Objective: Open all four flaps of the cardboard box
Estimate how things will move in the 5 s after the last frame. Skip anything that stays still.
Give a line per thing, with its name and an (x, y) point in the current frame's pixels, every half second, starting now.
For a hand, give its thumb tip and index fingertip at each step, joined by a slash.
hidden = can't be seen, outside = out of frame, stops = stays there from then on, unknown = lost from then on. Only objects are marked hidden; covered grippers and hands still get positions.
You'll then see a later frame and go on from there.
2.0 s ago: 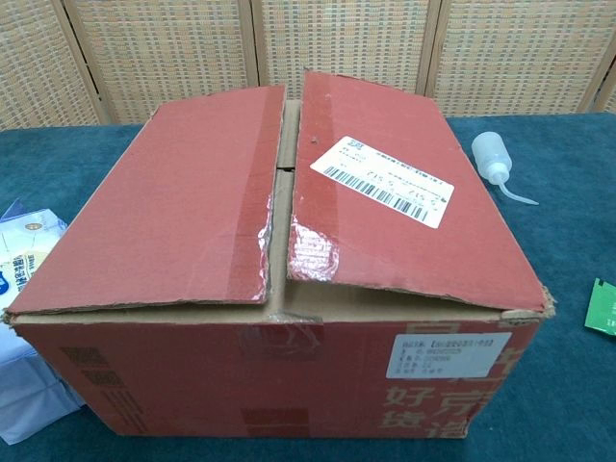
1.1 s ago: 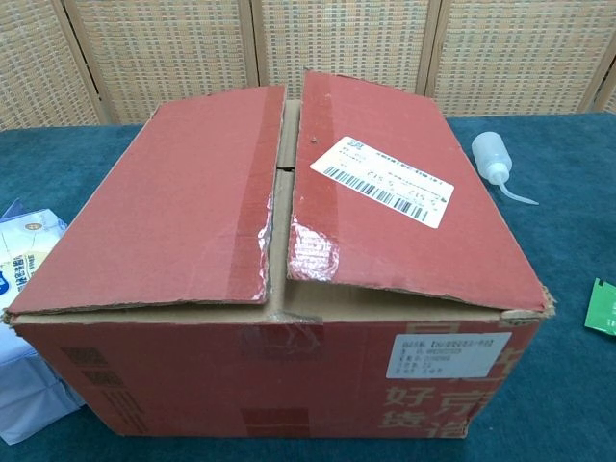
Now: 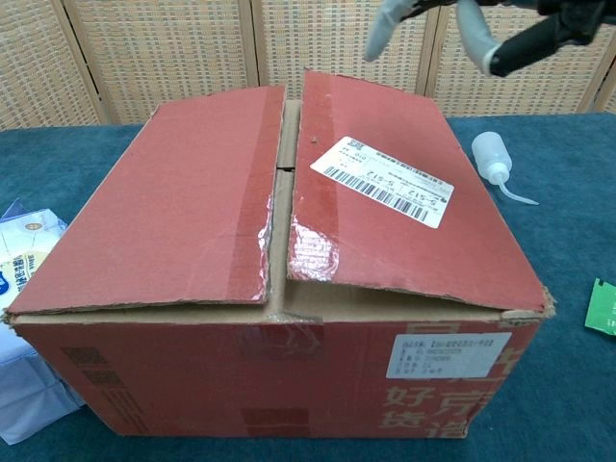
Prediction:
red cardboard box: (287, 258) (287, 258) (287, 258) (287, 258) (289, 257) (294, 251) (304, 239) (310, 235) (308, 254) (293, 262) (293, 262)
left robot hand: outside outside outside outside outside outside outside outside outside (0, 63)/(32, 58) (91, 56)/(180, 60)
right robot hand: (465, 0)/(370, 59) (364, 34)/(281, 93) (328, 78)/(259, 132) (339, 97)/(275, 149) (349, 81)/(307, 146) (365, 45)/(319, 118) outside outside outside outside outside

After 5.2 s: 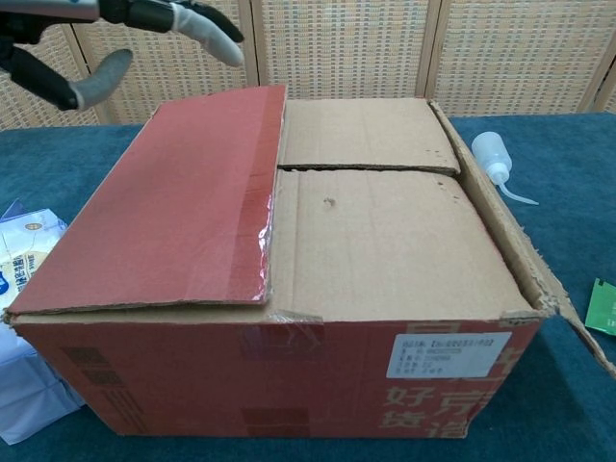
red cardboard box: (293, 262) (293, 262) (293, 262) (292, 261) (292, 260) (287, 251) (278, 240) (278, 244) (279, 256) (285, 262) (285, 262)
left robot hand: (128, 54)/(240, 62) (249, 69)/(321, 130) (264, 107)/(318, 172) (247, 104)/(289, 172) (217, 63)/(257, 136) (160, 14)/(204, 70) (111, 0)/(159, 22) outside outside (3, 52)/(58, 0) (103, 97)/(173, 5)

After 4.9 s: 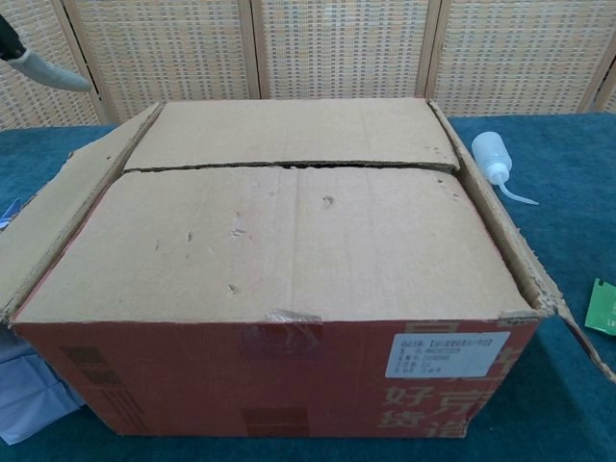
red cardboard box: (285, 262) (285, 262) (285, 262) (285, 262) (285, 262) (285, 261) (285, 254) (285, 233) (285, 233) (285, 243) (285, 259)
left robot hand: (90, 87)/(159, 0) (159, 139)/(231, 25) (203, 176)/(269, 64) (208, 175)/(265, 64) (203, 175)/(258, 67) (201, 165)/(253, 60) (209, 115)/(251, 6) outside outside outside (223, 6)/(245, 0)

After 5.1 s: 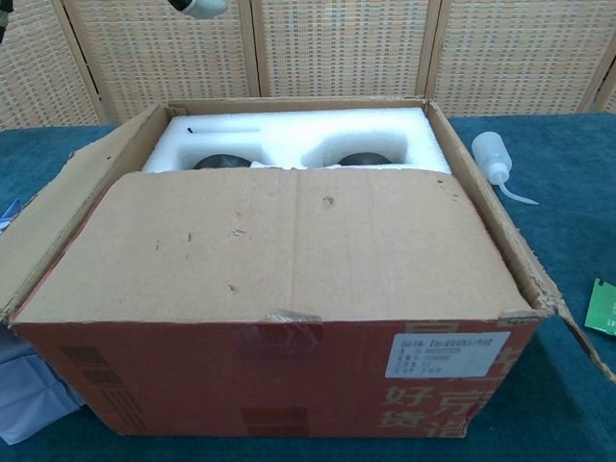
red cardboard box: (285, 262) (285, 262) (285, 262) (285, 262) (285, 262) (285, 262) (283, 246) (283, 221) (289, 218) (290, 238) (286, 279)
left robot hand: (223, 6)/(245, 0) (224, 2)/(237, 36) (207, 90)/(224, 124) (207, 136)/(223, 164) (204, 135)/(219, 161) (200, 122)/(214, 149) (162, 12)/(197, 82) (140, 0)/(188, 34) (96, 0)/(178, 38) (23, 27)/(174, 110) (11, 137)/(175, 173)

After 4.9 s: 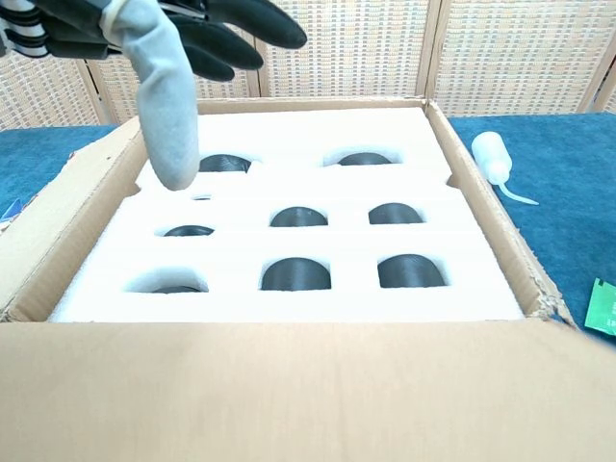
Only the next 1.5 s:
left robot hand: (0, 135)/(178, 186) (54, 144)/(164, 121) outside outside

